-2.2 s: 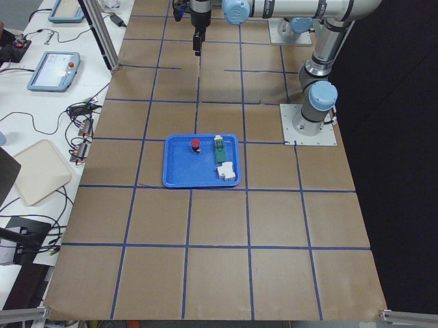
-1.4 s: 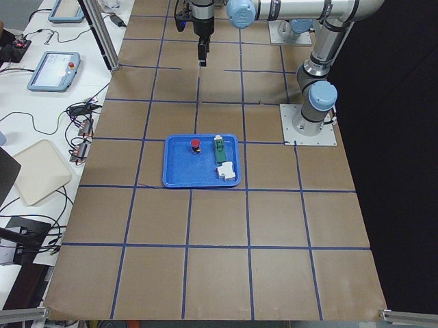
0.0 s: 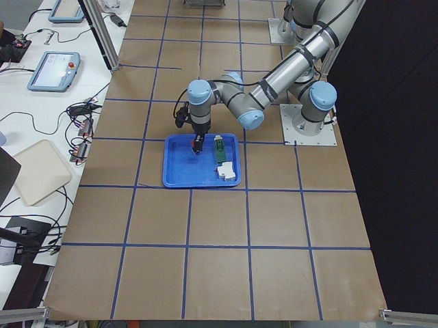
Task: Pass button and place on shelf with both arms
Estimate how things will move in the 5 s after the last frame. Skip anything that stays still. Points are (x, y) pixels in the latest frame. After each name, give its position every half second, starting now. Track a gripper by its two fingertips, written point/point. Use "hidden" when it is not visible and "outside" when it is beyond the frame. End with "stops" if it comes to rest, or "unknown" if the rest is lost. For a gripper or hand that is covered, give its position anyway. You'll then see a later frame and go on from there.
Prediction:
red push button: (196, 146) (196, 146) (195, 144) (195, 143) (195, 112) (195, 69) (198, 36) (201, 13) hidden hidden hidden
black gripper: (197, 152)/(198, 146) (193, 154)/(195, 148) (192, 151)/(194, 146) (192, 146)/(194, 143) (192, 113)/(195, 112) (193, 68)/(197, 67) (195, 33)/(200, 33) (199, 11)/(204, 11) (201, 3)/(206, 3) outside outside

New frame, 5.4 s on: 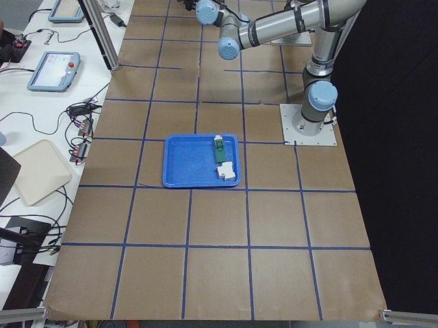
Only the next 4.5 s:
black gripper: outside outside outside outside (198, 28)/(199, 25) (202, 42)/(202, 40) (205, 56)/(205, 54) (203, 59)/(203, 57) stops

